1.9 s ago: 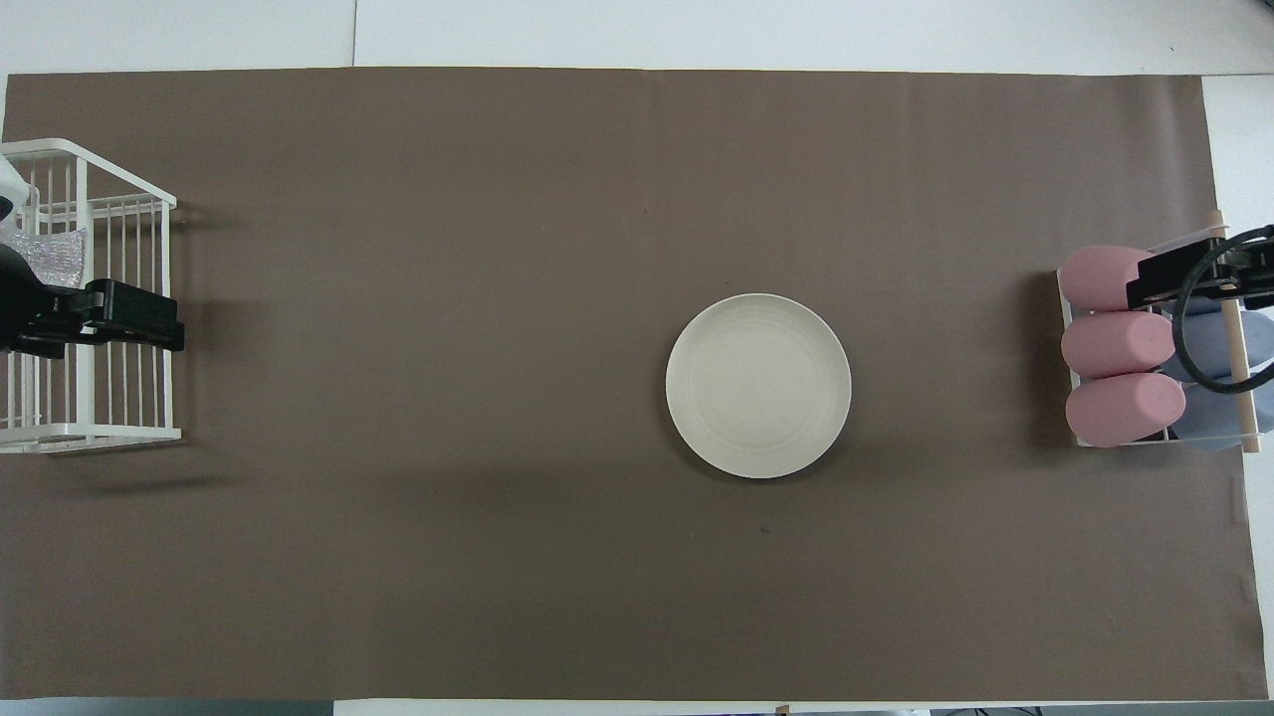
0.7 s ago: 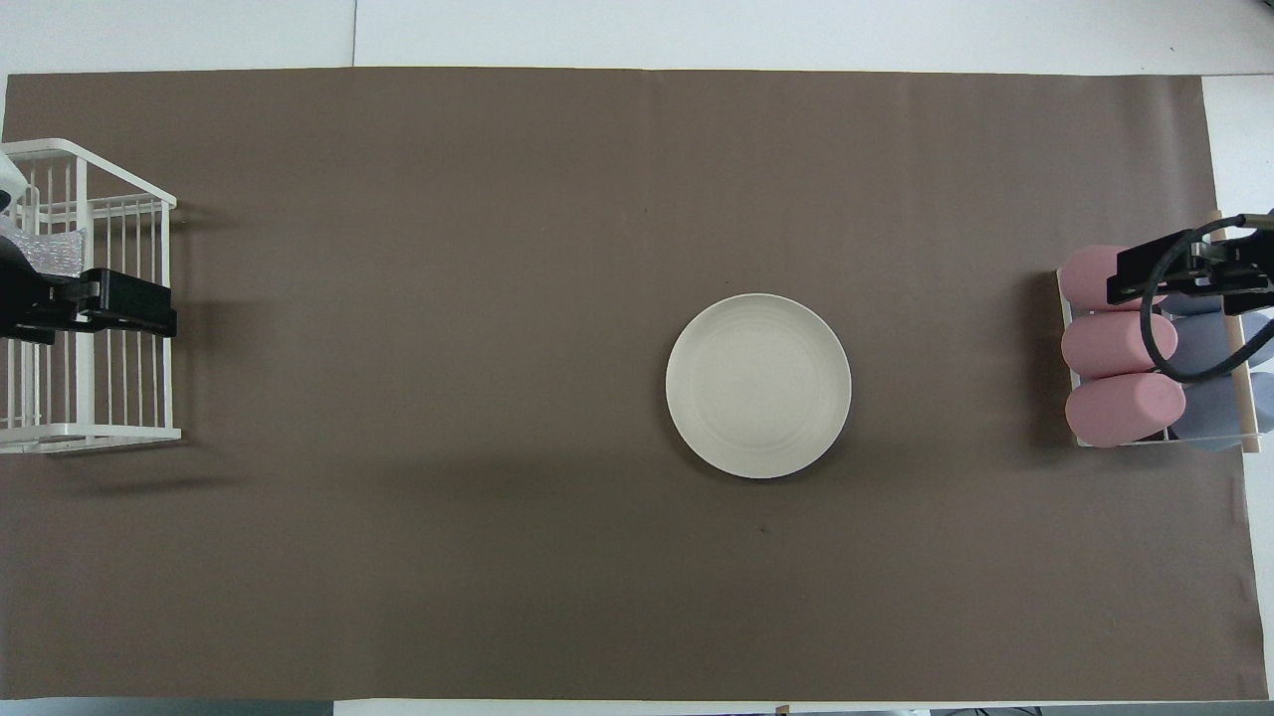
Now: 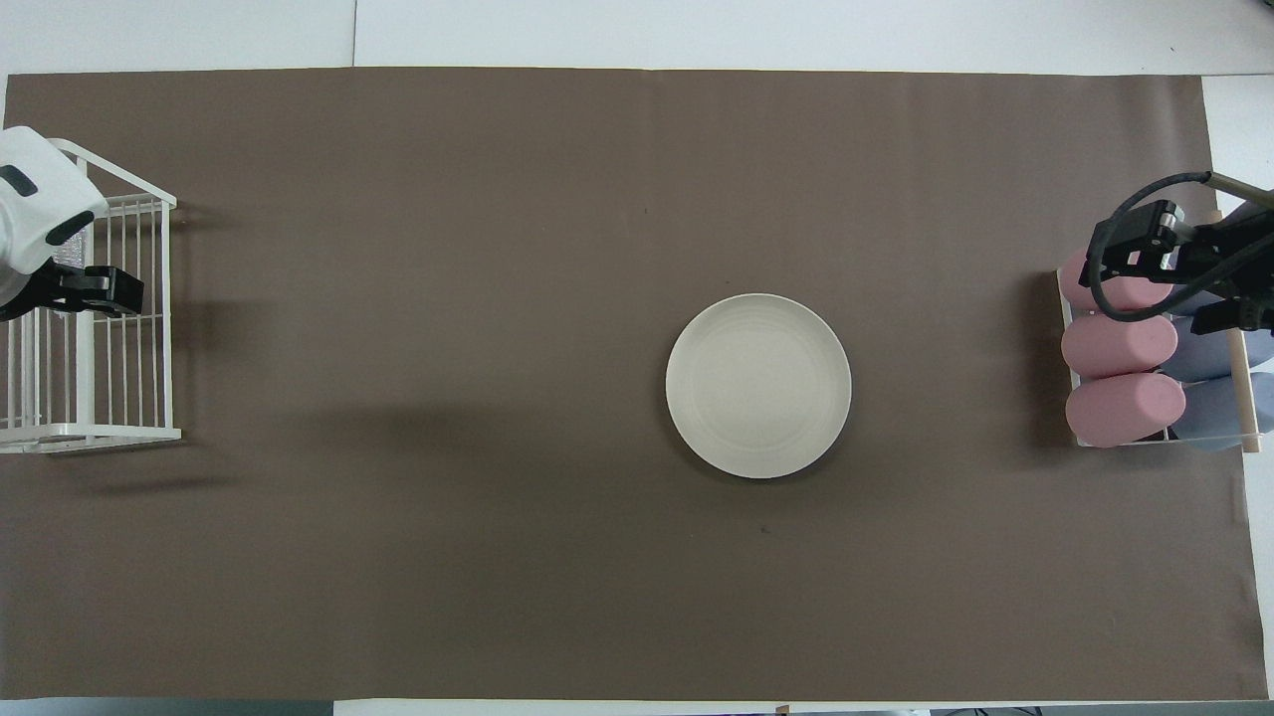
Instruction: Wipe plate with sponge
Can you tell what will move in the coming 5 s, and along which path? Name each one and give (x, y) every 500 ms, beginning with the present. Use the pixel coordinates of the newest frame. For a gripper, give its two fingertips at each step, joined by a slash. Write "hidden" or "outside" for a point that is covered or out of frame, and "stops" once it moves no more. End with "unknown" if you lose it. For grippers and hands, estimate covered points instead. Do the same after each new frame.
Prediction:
silver mesh sponge: (48, 259) hidden hidden hidden hidden (143, 276) (214, 274) (344, 299) (473, 347) (512, 365) (517, 371)
robot's left gripper: (93, 280)/outside (125, 255)/(17, 248) (93, 251)/outside (60, 245)/(38, 244) (38, 233)/(32, 233) (103, 239)/(97, 240) (249, 235)/(245, 238) (364, 263)/(362, 267) (447, 308)/(447, 312) (500, 330)/(500, 334) (499, 332)/(499, 335)
robot's right gripper: (1141, 329)/(1042, 270) (1049, 356)/(979, 266) (915, 311)/(871, 210) (799, 329)/(757, 229) (797, 336)/(755, 236) (776, 371)/(729, 271) (773, 364)/(727, 263) (701, 369)/(671, 265) (608, 392)/(581, 292) (580, 420)/(550, 324) (573, 398)/(557, 346)

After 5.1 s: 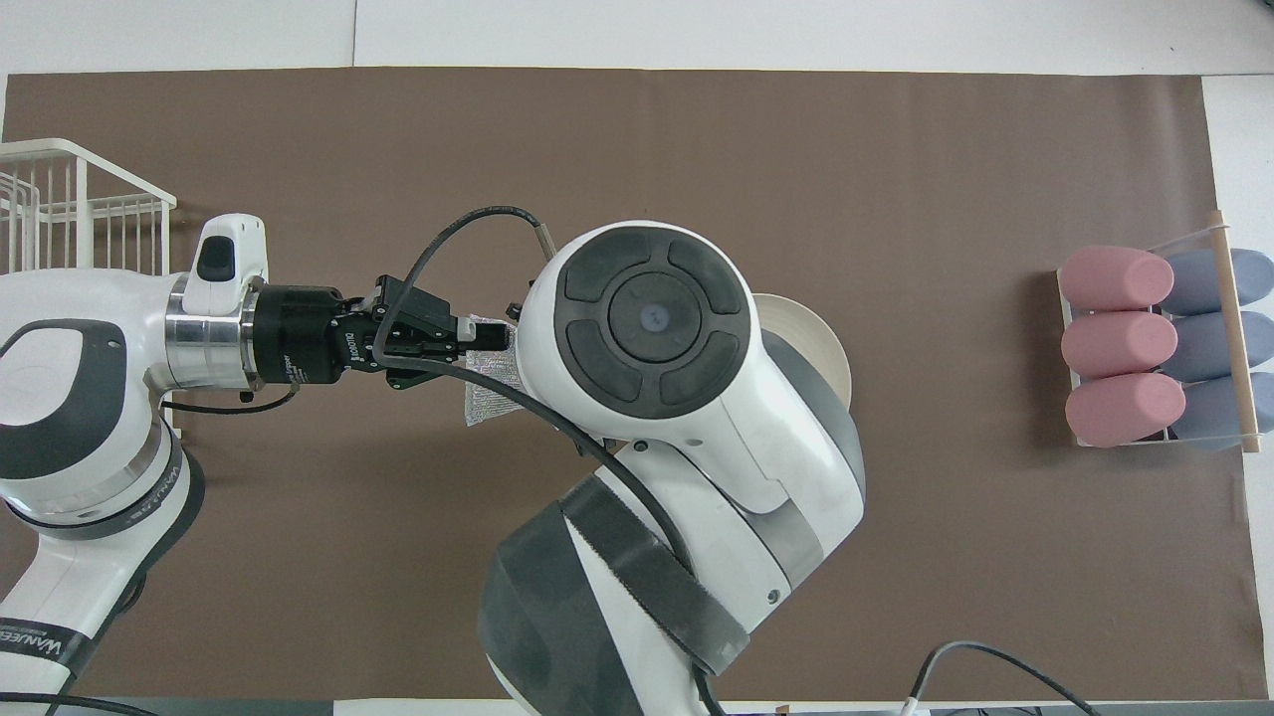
silver mesh sponge: (517, 372) (513, 374) (513, 374) (551, 374) (705, 380) (727, 400) (750, 392) (755, 390) (724, 402) (785, 383) (752, 388)
robot's left gripper: (500, 334)/(500, 337) (497, 337)/(497, 340) (493, 325)/(492, 351) (476, 310)/(476, 364) (461, 338)/(440, 379) (428, 342)/(386, 373) (332, 330)/(266, 351) (271, 316)/(188, 329) (223, 317)/(123, 321) (181, 321)/(69, 323) (155, 345)/(38, 349)
robot's right gripper: (569, 387)/(559, 353) (557, 375)/(556, 373) (558, 373)/(557, 371) (626, 359)/(625, 357) (741, 366)/(741, 365) (750, 387)/(749, 386) (784, 371)/(784, 370) (752, 385)/(752, 384) (714, 394)/(713, 393) (812, 362)/(811, 361) (754, 385)/(754, 384)

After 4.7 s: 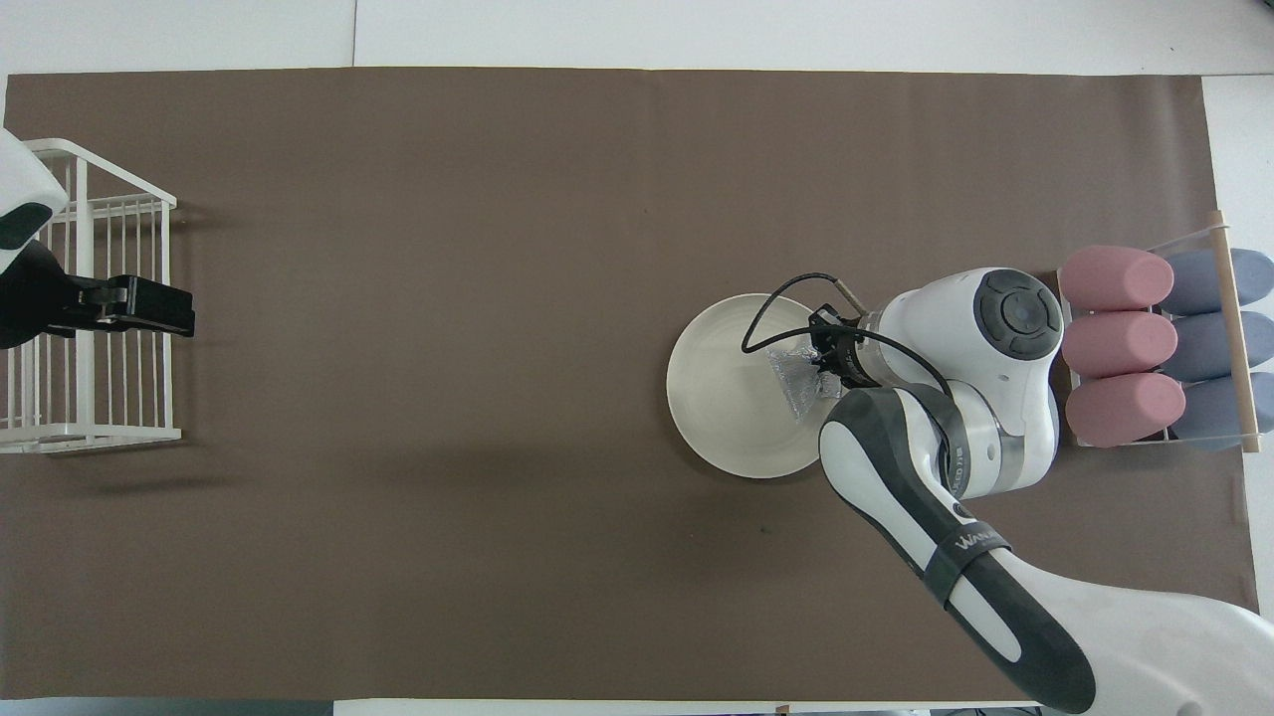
silver mesh sponge: (800, 378) (721, 395) (666, 405) (658, 406) (638, 432) (545, 440) (508, 424) stops
robot's left gripper: (174, 325)/(61, 328) (153, 346)/(36, 350) (176, 335)/(60, 336) (212, 329)/(108, 341) (210, 331)/(102, 340) (250, 332)/(158, 351) (410, 346)/(352, 374) (475, 368)/(432, 379) (499, 396)/(463, 390) (494, 410)/(492, 410) (492, 411)/(491, 411)
robot's right gripper: (812, 365)/(812, 364) (723, 396)/(722, 395) (694, 389)/(693, 388) (703, 399)/(702, 397) (651, 448)/(650, 446) (568, 436)/(567, 434) (567, 425)/(567, 424) (567, 425)/(567, 424) (567, 425)/(566, 424) (567, 425)/(566, 424) (573, 425)/(571, 413)

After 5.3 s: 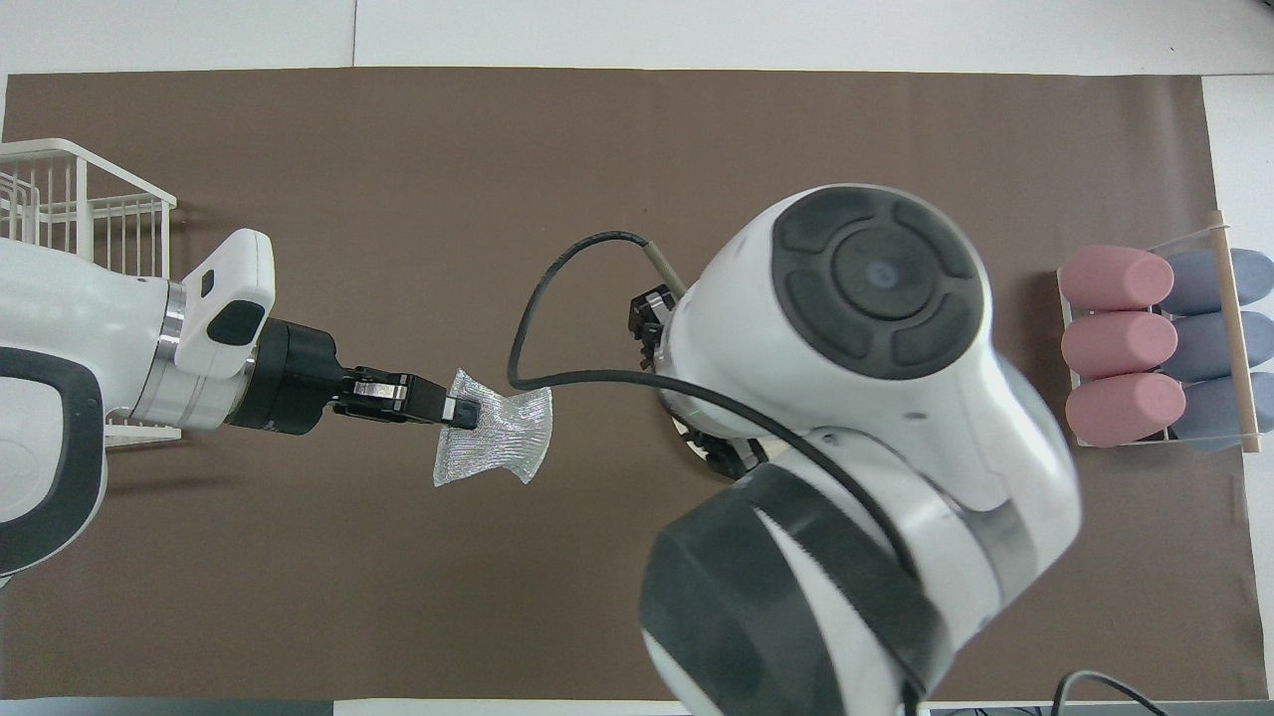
silver mesh sponge: (494, 432) (384, 414) (259, 414) hidden hidden (36, 284) (33, 280) (32, 278) (32, 278) hidden (52, 264)
robot's left gripper: (472, 412)/(470, 412) (380, 393)/(377, 394) (265, 382)/(260, 382) (145, 332)/(140, 331) (74, 275)/(69, 273) (44, 260)/(39, 259) (64, 261)/(60, 260) (104, 262)/(32, 256) (142, 263)/(36, 260) (154, 248)/(40, 271) (151, 313)/(32, 334)
robot's right gripper: (672, 427)/(642, 369) (920, 379)/(843, 321) (1159, 319)/(1061, 288) (1145, 325)/(1045, 314) (1193, 312)/(1087, 307) (1233, 318)/(1129, 319) (1238, 318)/(1133, 319) (1235, 318)/(1130, 319) (1231, 317)/(1126, 319) (1250, 312)/(1140, 316) (1255, 312)/(1144, 316)

